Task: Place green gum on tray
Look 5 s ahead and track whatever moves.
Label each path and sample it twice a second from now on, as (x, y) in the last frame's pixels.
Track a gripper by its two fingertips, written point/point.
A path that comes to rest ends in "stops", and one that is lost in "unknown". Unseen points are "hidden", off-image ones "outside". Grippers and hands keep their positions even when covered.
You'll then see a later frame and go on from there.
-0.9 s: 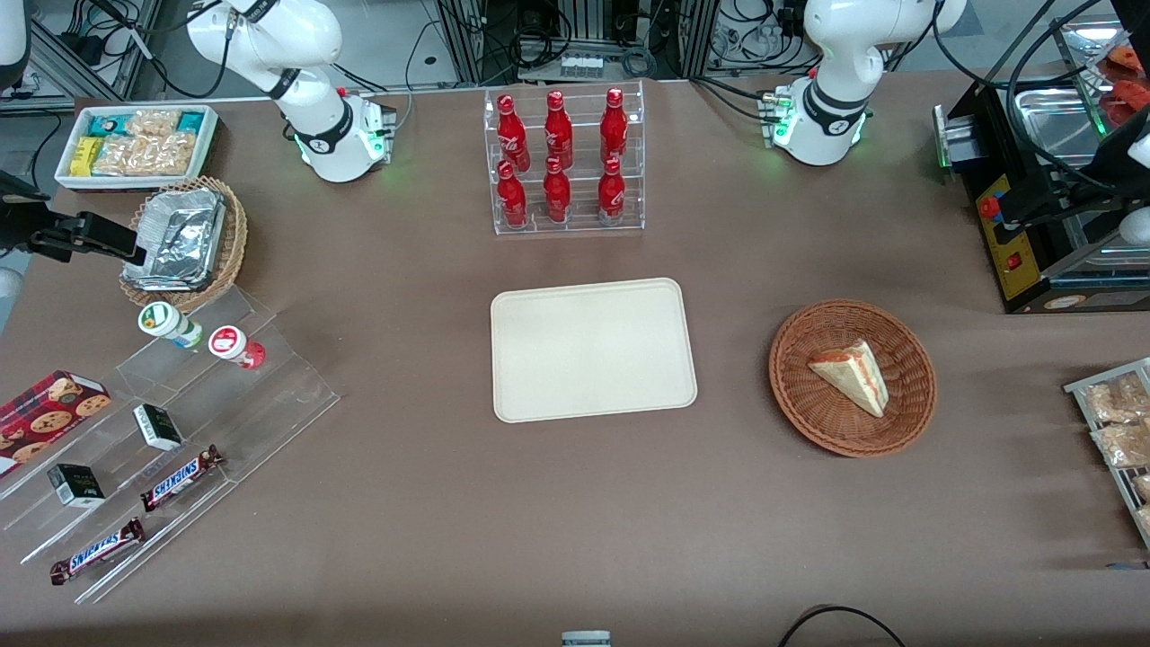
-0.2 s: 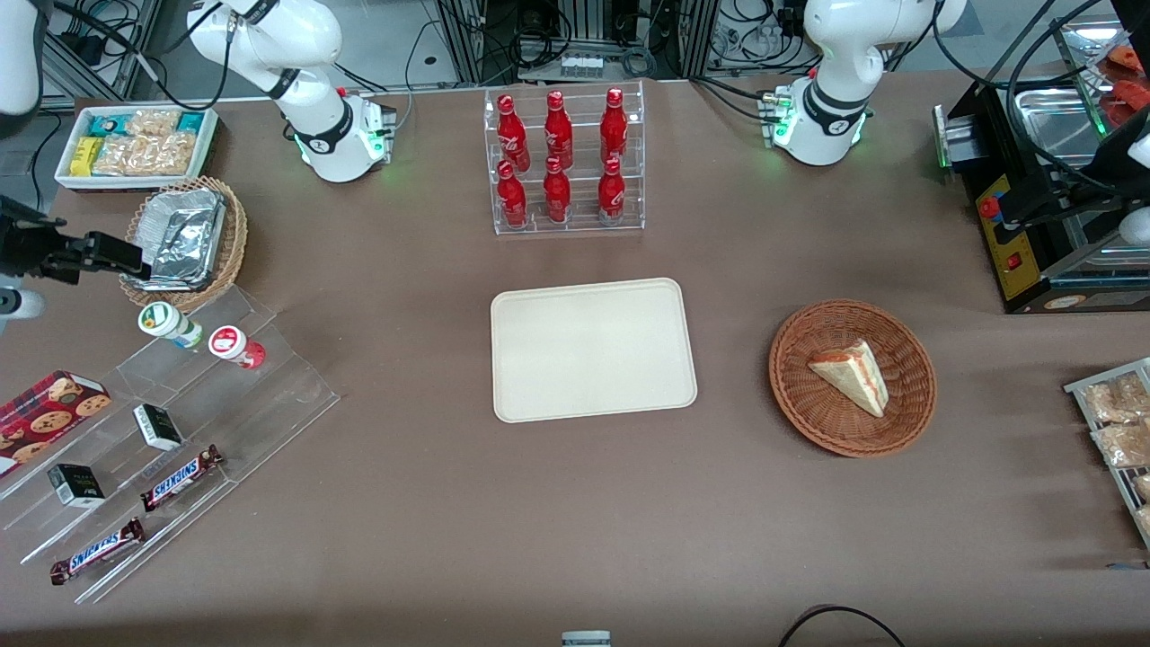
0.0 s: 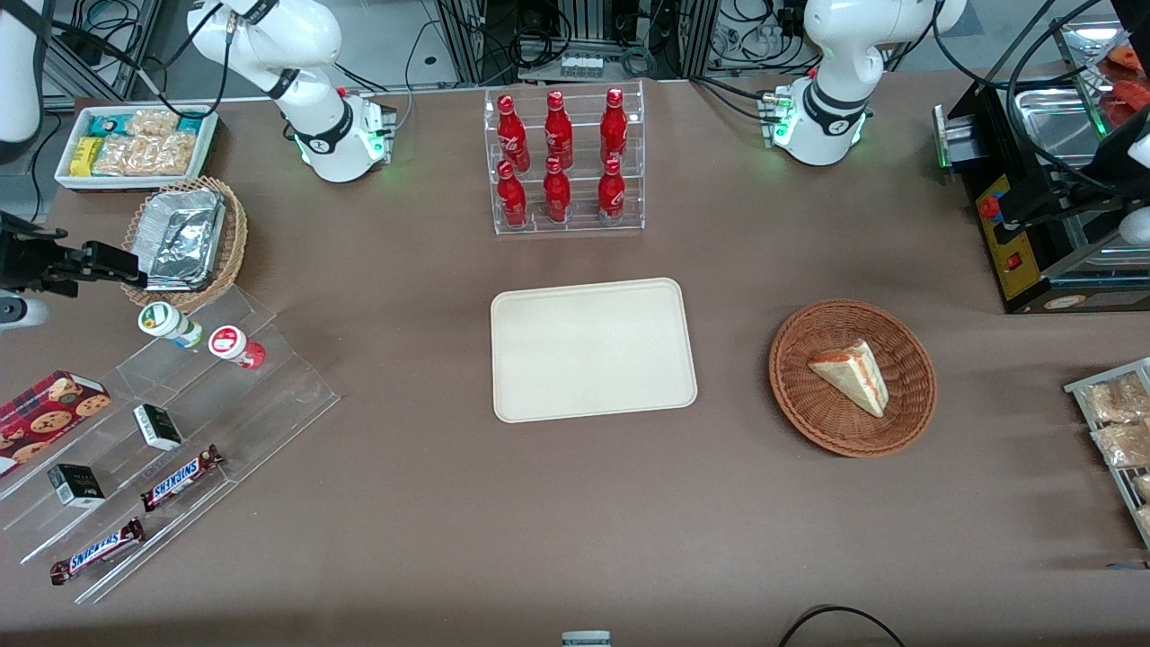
green and white gum bottle: (171, 323) (171, 323) (171, 323) (171, 323) (171, 323) (171, 323) (171, 319) (186, 305) (286, 289) hidden hidden
gripper: (79, 291)/(143, 283) (89, 322)/(147, 299) (116, 325)/(169, 299) (128, 330)/(180, 303) (133, 334)/(184, 309) (146, 336)/(184, 316) (155, 331)/(185, 314) (155, 312)/(187, 292) (245, 297)/(281, 280) (403, 278)/(438, 269) (501, 301)/(534, 296)

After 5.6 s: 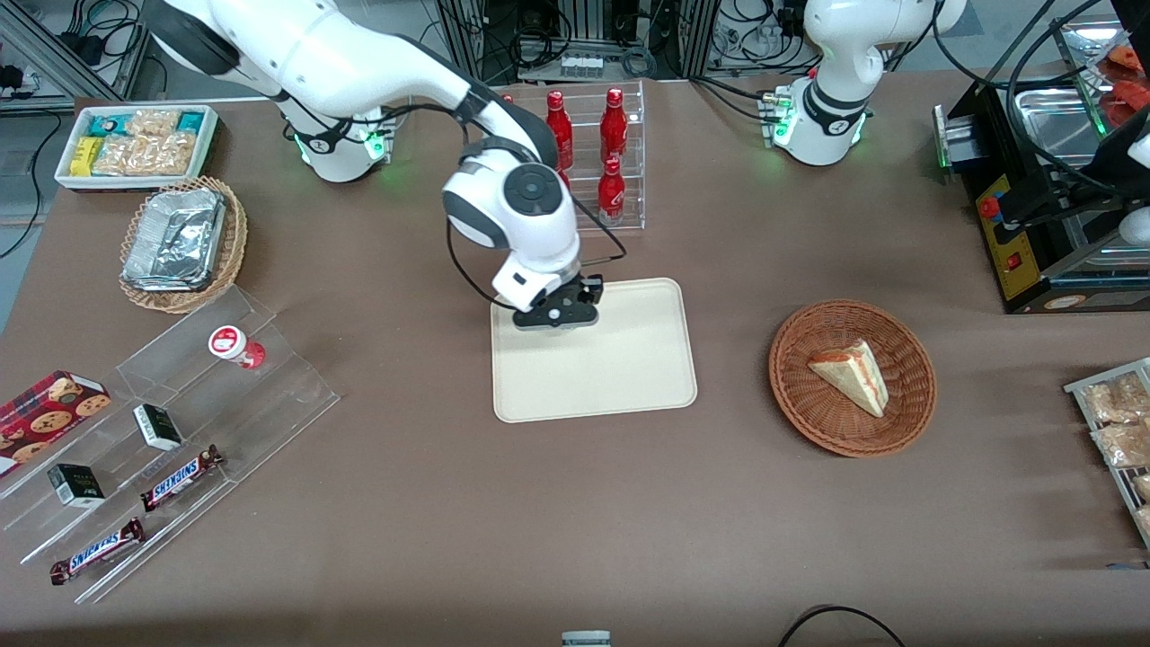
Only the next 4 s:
gripper: (549, 313)/(580, 310) (570, 320)/(599, 318) (578, 326)/(606, 323) (567, 334)/(612, 330) (550, 319)/(600, 318) (466, 296)/(523, 296) (297, 283)/(360, 281) (162, 281)/(226, 282) (111, 274)/(175, 277)

